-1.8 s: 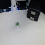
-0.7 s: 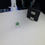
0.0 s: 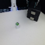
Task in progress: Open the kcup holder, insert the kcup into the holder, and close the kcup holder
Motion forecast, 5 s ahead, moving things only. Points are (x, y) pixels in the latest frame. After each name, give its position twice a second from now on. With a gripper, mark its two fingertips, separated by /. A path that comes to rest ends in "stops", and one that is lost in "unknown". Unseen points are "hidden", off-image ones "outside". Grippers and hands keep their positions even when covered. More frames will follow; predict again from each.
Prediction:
robot gripper with teal finger pads: (28, 6)/(35, 8) (30, 7)/(36, 9) (31, 9)/(37, 11) (32, 11)/(37, 13) (32, 12)/(37, 14) (32, 12)/(37, 14) (32, 10)/(37, 13) (31, 12)/(37, 14) (31, 13)/(37, 15) (31, 14)/(36, 16) (31, 14)/(36, 16)

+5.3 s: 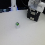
black K-cup drawer with silver handle: (34, 12) (34, 12) (34, 13) (34, 13) (34, 13) (34, 13) (33, 14) (33, 15) (33, 16) (33, 16) (33, 16)
robot gripper with teal finger pads: (31, 14)/(35, 15) (31, 14)/(35, 16) (30, 15)/(35, 17) (30, 16)/(35, 17) (30, 16)/(34, 18) (30, 17)/(34, 18) (29, 18)/(34, 20) (29, 19)/(34, 21) (28, 20)/(34, 23) (28, 21)/(33, 24) (28, 21)/(34, 24)

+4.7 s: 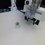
robot gripper with teal finger pads: (28, 21)/(33, 24) (27, 20)/(34, 24) (27, 18)/(32, 24) (25, 17)/(29, 24) (24, 17)/(27, 25) (22, 18)/(24, 25) (20, 19)/(21, 26) (18, 20)/(19, 27) (17, 22)/(17, 29) (17, 23)/(17, 28) (17, 24)/(17, 27)

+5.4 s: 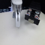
white K-cup with green lid: hidden (21, 17) (25, 11) (29, 9) (32, 8) (32, 9) (32, 11) (32, 11) (33, 11) (33, 11) (33, 11)
robot gripper with teal finger pads: (18, 23)/(18, 26) (21, 16)/(22, 20) (24, 10)/(27, 13) (28, 8)/(31, 10) (30, 8)/(34, 9) (31, 9)/(34, 11) (30, 11)/(34, 12) (30, 11)/(34, 12) (31, 10)/(35, 12) (31, 11)/(35, 12) (31, 11)/(35, 13)

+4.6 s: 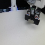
white K-cup with green lid: (33, 11) (33, 12) (33, 12) (33, 12) (33, 13) (33, 14) (33, 15) stops
robot gripper with teal finger pads: (31, 11)/(35, 12) (31, 11)/(35, 13) (31, 12)/(35, 13) (31, 12)/(35, 13) (31, 13)/(35, 14) (31, 13)/(35, 14) (31, 11)/(36, 13) (30, 9)/(37, 12) (28, 10)/(35, 12) (26, 11)/(34, 13) (26, 13)/(34, 16)

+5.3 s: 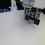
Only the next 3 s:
black K-cup drawer with silver handle: (33, 16) (33, 16) (33, 16) (33, 16) (33, 15) (34, 13) (34, 12)
robot gripper with teal finger pads: (26, 14)/(34, 17) (27, 19)/(35, 23) (28, 21)/(35, 23) (28, 22)/(35, 23) (30, 20)/(36, 20) (32, 17)/(37, 17) (32, 15)/(36, 15)

